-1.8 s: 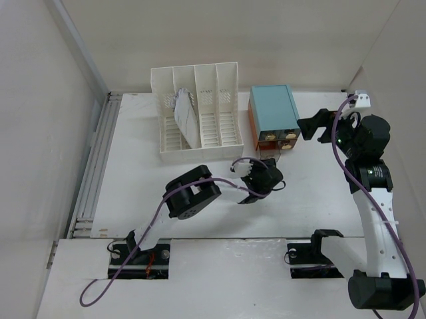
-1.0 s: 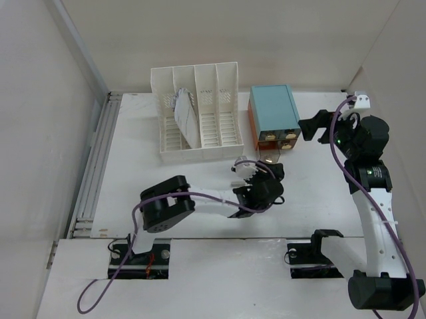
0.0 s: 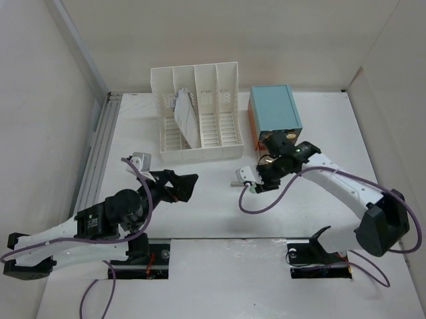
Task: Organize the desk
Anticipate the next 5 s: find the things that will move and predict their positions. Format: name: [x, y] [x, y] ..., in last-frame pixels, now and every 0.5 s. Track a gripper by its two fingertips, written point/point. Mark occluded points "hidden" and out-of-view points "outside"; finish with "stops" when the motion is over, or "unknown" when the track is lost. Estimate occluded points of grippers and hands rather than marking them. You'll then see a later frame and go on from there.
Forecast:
robot's left gripper: [174, 171]/[198, 175] [171, 176]/[194, 181] [162, 177]/[183, 180] [162, 177]/[183, 180] stops
robot's right gripper: [259, 190]/[255, 181] [247, 184]/[244, 174] [238, 190]/[236, 181] [237, 184]/[237, 182] [261, 144]/[261, 142] [268, 147]/[269, 146] [266, 149]/[268, 144] [244, 185]/[242, 180] [245, 181]/[243, 173] [248, 176]/[248, 166] [249, 177]/[248, 168]

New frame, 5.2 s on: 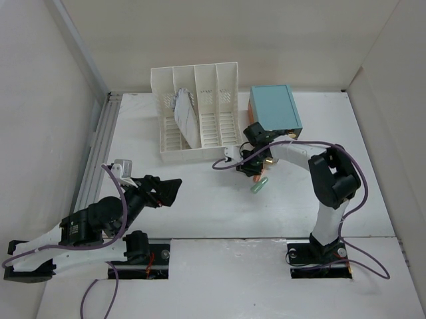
clear drawer with gold knob: [269, 153] [269, 153] [269, 153] [269, 151] [268, 149] [267, 145] stops
robot's left gripper: [159, 177]/[181, 179] [160, 177]/[182, 179] [165, 177]/[189, 181] [164, 178]/[188, 181] [164, 178]/[187, 181] [164, 178]/[187, 180] [218, 189]/[220, 189] [240, 171]/[255, 168] [248, 173]/[260, 174] [248, 180]/[259, 185] [250, 183]/[261, 188]
robot's right gripper: [248, 176]/[248, 170] [253, 154]/[254, 147] [266, 153]/[268, 147] [267, 147]/[267, 147] [270, 169]/[270, 169] [272, 152]/[272, 152] [274, 150]/[282, 133] [283, 153]/[293, 149] [281, 166]/[293, 167] [283, 153]/[291, 158] [283, 144]/[289, 149]

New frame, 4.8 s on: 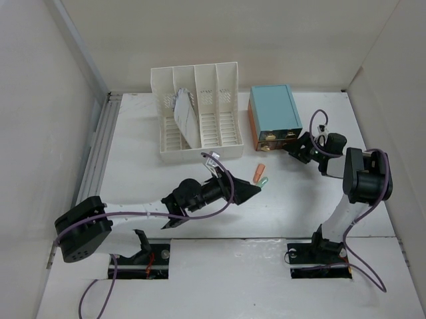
clear drawer with gold knob: [267, 142] [267, 142] [268, 144] [268, 153] [268, 153] [268, 153] [268, 153] [268, 153] hidden hidden hidden
clear drawer with gold knob: [286, 141] [286, 141] [287, 147] [289, 157] stops
robot's left gripper: [249, 182]/[260, 187] [250, 183]/[261, 189] [248, 185]/[258, 191] [246, 186]/[255, 192] [246, 190]/[258, 196] [251, 190]/[258, 193] [232, 181]/[235, 183] [210, 183]/[217, 185] [208, 185]/[216, 188] [205, 186]/[213, 189] [204, 186]/[211, 189]
robot's right gripper: [283, 146]/[289, 152] [283, 143]/[286, 146] [285, 151]/[288, 154] [287, 166]/[291, 169] [283, 164]/[292, 169] [292, 155]/[292, 155] [267, 171]/[267, 149] [261, 173]/[260, 168] [260, 186]/[257, 182] [259, 191]/[255, 185] [257, 182]/[255, 177]

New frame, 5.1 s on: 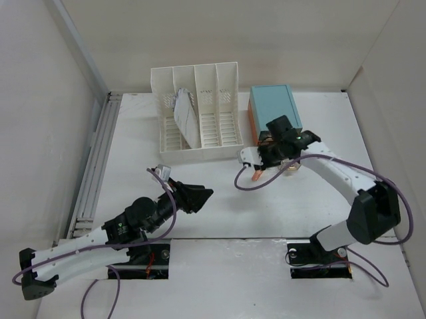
orange highlighter: [259, 173] [259, 173] [259, 173] [259, 173] [259, 173] hidden [253, 170] hidden hidden hidden [286, 159]
robot's right gripper: [261, 165]/[259, 159] [283, 149]/[284, 143] [286, 156]/[290, 142] [276, 160]/[276, 154] [261, 180]/[257, 170] [256, 175]/[251, 166] [256, 179]/[254, 175] [257, 147]/[258, 141] [282, 146]/[284, 141] [284, 156]/[291, 144] [286, 157]/[286, 157]

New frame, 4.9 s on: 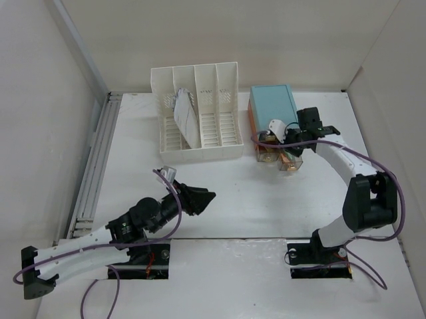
white paper booklet: [186, 118] [186, 118] [186, 118] [186, 118] [186, 118] [186, 118] [186, 118] [176, 116] stops
clear drawer with gold knob: [268, 152] [268, 152] [268, 151] [269, 150] [267, 145] stops
clear drawer with gold knob: [290, 158] [289, 154] [288, 150] [287, 146] [287, 144] [287, 144] [287, 144] [287, 144] [287, 144] hidden hidden
robot's left gripper: [208, 189]/[214, 192] [233, 189]/[234, 189] [252, 170]/[262, 171] [269, 166]/[272, 167] [269, 160]/[271, 160] [261, 156]/[263, 156] [260, 150]/[263, 150] [248, 165]/[266, 165] [263, 176]/[265, 177] [233, 174]/[235, 175] [223, 180]/[226, 180]
robot's right gripper: [286, 151]/[286, 151] [290, 177]/[290, 177] [293, 165]/[293, 165] [292, 160]/[292, 160] [288, 143]/[288, 143] [290, 138]/[290, 138] [293, 144]/[293, 144] [293, 155]/[293, 155] [291, 161]/[291, 161] [286, 150]/[286, 150] [284, 148]/[284, 148]

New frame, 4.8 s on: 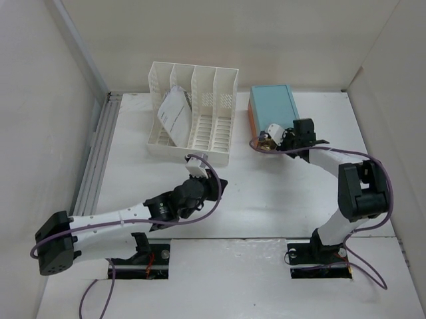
white file rack: [193, 112] [193, 112] [193, 112] [193, 112] [194, 111] [198, 102] [204, 102] [208, 104] stops
white paper booklet: [176, 116] [176, 116] [176, 116] [176, 116] [177, 115] [182, 104] [188, 105] stops
robot's left gripper: [225, 180]/[226, 180] [207, 175]/[223, 173] [222, 145]/[238, 145] [220, 146]/[233, 147] [232, 144]/[233, 144] [237, 131]/[238, 132] [241, 135]/[243, 135] [244, 135]/[245, 135] [237, 133]/[249, 130] [238, 126]/[245, 125] [151, 122]/[165, 111]
robot's right gripper: [285, 148]/[285, 148] [278, 149]/[279, 146] [280, 145]/[282, 139] [292, 140]/[294, 134] [296, 141]/[298, 135] [297, 142]/[299, 137] [298, 143]/[300, 137] [299, 142]/[301, 137] [299, 144]/[301, 138] [298, 148]/[302, 136] [297, 151]/[307, 130]

